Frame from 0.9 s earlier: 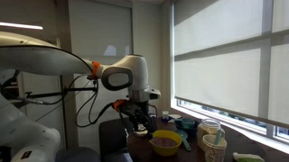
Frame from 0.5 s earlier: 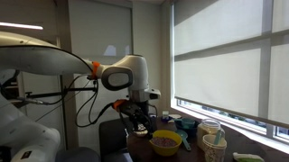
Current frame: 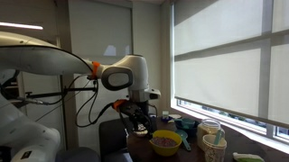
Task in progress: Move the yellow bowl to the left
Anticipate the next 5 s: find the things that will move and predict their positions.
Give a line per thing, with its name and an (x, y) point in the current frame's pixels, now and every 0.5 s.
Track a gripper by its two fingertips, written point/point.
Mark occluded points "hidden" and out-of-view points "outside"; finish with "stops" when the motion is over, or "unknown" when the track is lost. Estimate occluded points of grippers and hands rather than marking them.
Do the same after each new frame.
gripper: (151, 139)/(138, 131) (151, 139)/(138, 131) (158, 131)/(146, 123) (171, 115)/(159, 109) (172, 121)/(160, 115) (171, 142)/(161, 131) (172, 147)/(163, 135) (175, 146)/(165, 132) (173, 148)/(164, 134) (168, 159)/(161, 144) (166, 157)/(163, 150)

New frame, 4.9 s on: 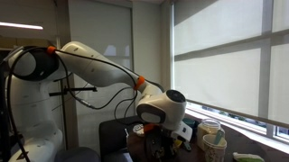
yellow bowl: (166, 143) (165, 141) (165, 135) (164, 123) (159, 109) (149, 94) (148, 98) (148, 102) (151, 110) (154, 117) (155, 117)
gripper: (166, 158)/(162, 149) (166, 156)/(166, 153) (169, 144)/(168, 142) (169, 136)/(168, 134) (169, 114)/(168, 112) (154, 99)/(153, 98) (154, 102)/(153, 101) (154, 109)/(153, 108) (157, 116)/(156, 115) (159, 122)/(158, 121) (163, 122)/(162, 121)

